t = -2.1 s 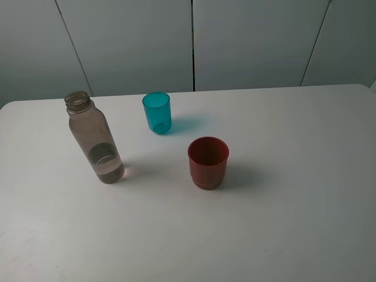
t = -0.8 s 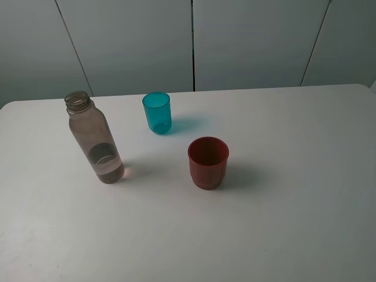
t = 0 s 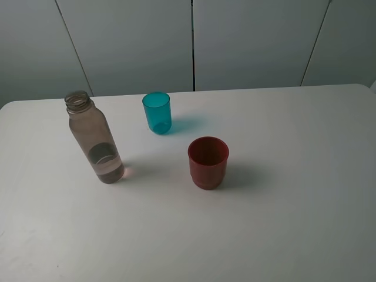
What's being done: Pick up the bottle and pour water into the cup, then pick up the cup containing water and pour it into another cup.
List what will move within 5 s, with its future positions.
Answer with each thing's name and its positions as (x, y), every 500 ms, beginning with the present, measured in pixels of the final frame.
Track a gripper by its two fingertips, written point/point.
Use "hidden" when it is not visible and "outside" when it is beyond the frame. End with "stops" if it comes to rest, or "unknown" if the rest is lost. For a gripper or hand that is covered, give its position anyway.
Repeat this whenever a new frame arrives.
black robot gripper: outside outside (77, 116)/(32, 104) (91, 146)/(48, 133) (81, 149)/(37, 140) (89, 148)/(42, 141) (99, 147)/(52, 141) (111, 148)/(66, 141) (120, 147)/(77, 140) (119, 139)/(80, 133) (121, 131)/(82, 127)

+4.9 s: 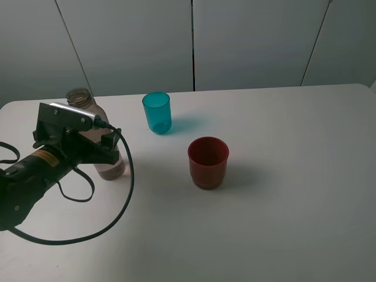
translucent brown bottle: (96, 135) (95, 135) (95, 135) (80, 104) (88, 94) (74, 101) (81, 85) (92, 87) (101, 88) (105, 83) (108, 78)
black robot gripper: (120, 130)/(81, 127) (120, 131)/(81, 128) (118, 132)/(81, 129) (108, 103)/(66, 98) (110, 98)/(75, 85) (94, 110)/(70, 89) (99, 94)/(76, 73) (108, 98)/(91, 74) (115, 100)/(103, 74) (117, 96)/(108, 69) (118, 92)/(114, 64)

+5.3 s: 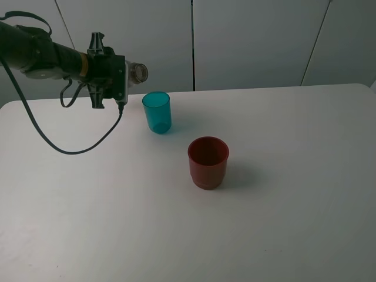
translucent brown bottle: (110, 76) (112, 73) (113, 70) (113, 69) (113, 68) (115, 61) stops
black robot gripper: (119, 89)/(117, 62) (118, 87)/(120, 60) (118, 85)/(123, 58) (117, 84)/(125, 57) (116, 83)/(125, 57) (117, 75)/(128, 49) (115, 75)/(128, 51) stops

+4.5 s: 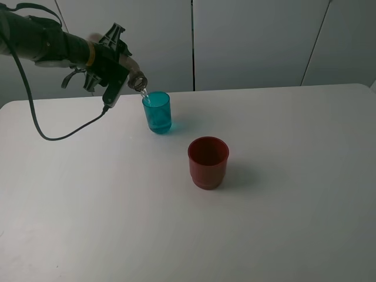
translucent brown bottle: (115, 60) (114, 59) (114, 58) (115, 56) (117, 53) (117, 51) (118, 50) (120, 50) (123, 55) (114, 64) (88, 70)
black robot gripper: (114, 74)/(130, 53) (113, 73)/(129, 52) (113, 72)/(129, 51) (114, 69)/(131, 48) (116, 66)/(133, 45) (117, 65)/(135, 44) (118, 64)/(136, 44) (120, 64)/(138, 43) (127, 69)/(135, 43) (126, 76)/(116, 50) (105, 79)/(86, 61)

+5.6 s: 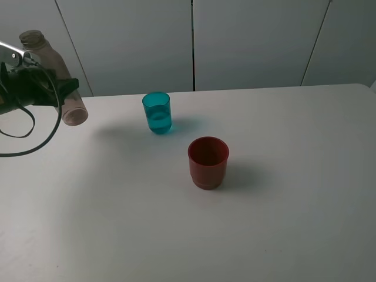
translucent brown bottle: (54, 79) (63, 92) (70, 102) (72, 102) stops
black robot gripper: (78, 82)/(48, 74) (85, 93)/(57, 86) (88, 96)/(61, 88) (80, 70)/(51, 62) (71, 45)/(42, 36) (92, 40)/(63, 29) (135, 74)/(109, 63) (149, 114)/(125, 105) (156, 123)/(132, 114) (166, 118)/(141, 109) (175, 112)/(150, 104)

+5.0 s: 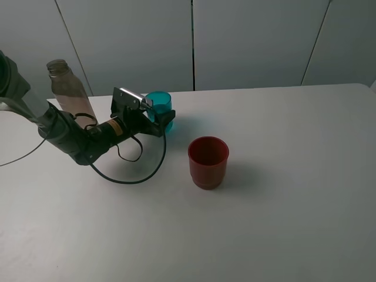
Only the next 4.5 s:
translucent teal cup: (159, 112) (160, 112) (160, 111) (159, 111) (159, 110) (154, 107) (161, 107) (167, 110) (174, 114) (179, 110)
black robot gripper: (175, 112)/(150, 104) (180, 113)/(153, 104) (181, 115)/(153, 104) (181, 116)/(152, 102) (180, 117)/(152, 101) (174, 121)/(148, 94) (179, 126)/(155, 90) (183, 131)/(166, 93) (186, 136)/(176, 96) (191, 131)/(183, 91)

